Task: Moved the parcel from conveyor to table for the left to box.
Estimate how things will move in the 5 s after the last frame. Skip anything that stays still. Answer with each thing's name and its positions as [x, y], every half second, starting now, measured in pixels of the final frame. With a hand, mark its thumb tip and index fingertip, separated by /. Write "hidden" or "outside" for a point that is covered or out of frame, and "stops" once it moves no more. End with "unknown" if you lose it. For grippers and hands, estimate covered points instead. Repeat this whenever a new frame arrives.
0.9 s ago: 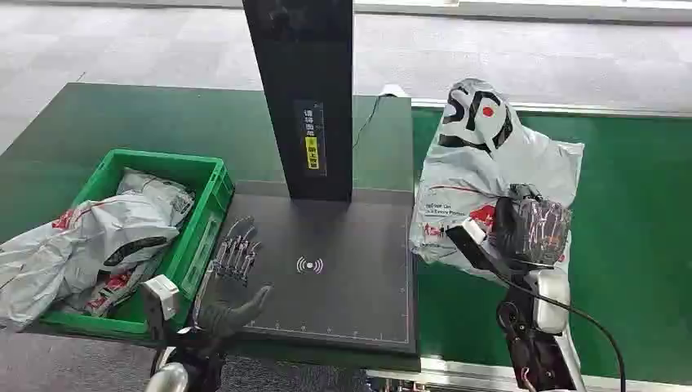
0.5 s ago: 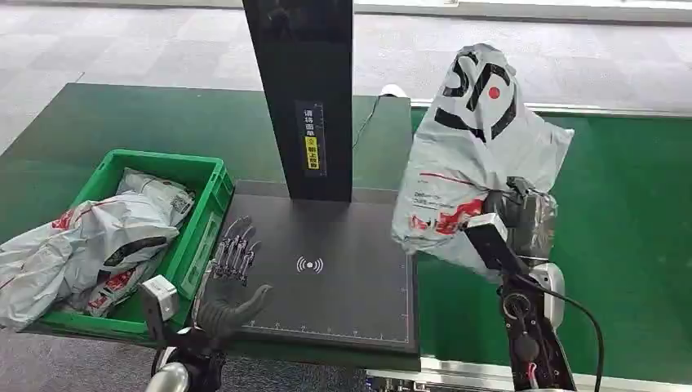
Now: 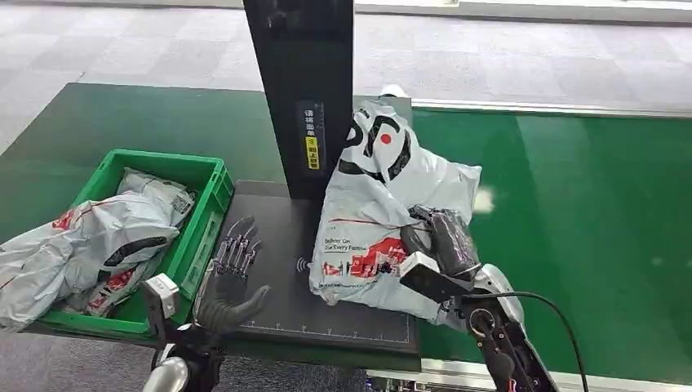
white plastic parcel with red and black print: [393, 219] [345, 270] [324, 288] stops
left robot hand: [268, 287]/[261, 243] [276, 282]/[265, 232] [279, 278]/[269, 228] [280, 275]/[272, 228] [281, 275]/[273, 229] [281, 275]/[274, 230] [283, 282]/[276, 233] [303, 304]/[278, 247] [317, 329]/[300, 252] [326, 346]/[333, 277] [323, 337]/[336, 277]
right robot hand: [407, 231]/[414, 210] [352, 286]/[351, 265] [327, 301]/[323, 280] [323, 289]/[319, 269] [323, 289]/[318, 269] [322, 289]/[318, 269] [347, 285]/[361, 207] [409, 228]/[461, 173] [423, 223]/[475, 171] [422, 225]/[474, 173] [418, 227]/[470, 174]

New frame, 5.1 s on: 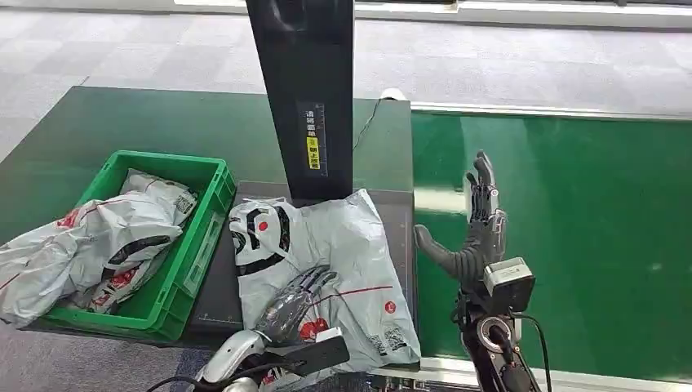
white plastic parcel with red and black print: [322, 286] [318, 283] [306, 273] [211, 189] [182, 179] [100, 181] [69, 186] [72, 192] [80, 198] stops
left robot hand: [322, 335]/[335, 275] [315, 321]/[321, 286] [308, 308]/[307, 278] [225, 284]/[199, 233] [210, 269]/[173, 225] [106, 225]/[62, 206] [69, 209]/[14, 187] [75, 211]/[8, 168] [86, 205]/[12, 154] [63, 192]/[10, 158] [18, 184]/[0, 168]
right robot hand: [417, 227]/[469, 174] [415, 226]/[466, 174] [414, 227]/[465, 174] [419, 232]/[471, 179] [422, 228]/[474, 177] [429, 239]/[482, 188] [434, 243]/[487, 192] [437, 243]/[491, 192] [438, 241]/[492, 190] [439, 237]/[492, 185] [438, 236]/[490, 183]

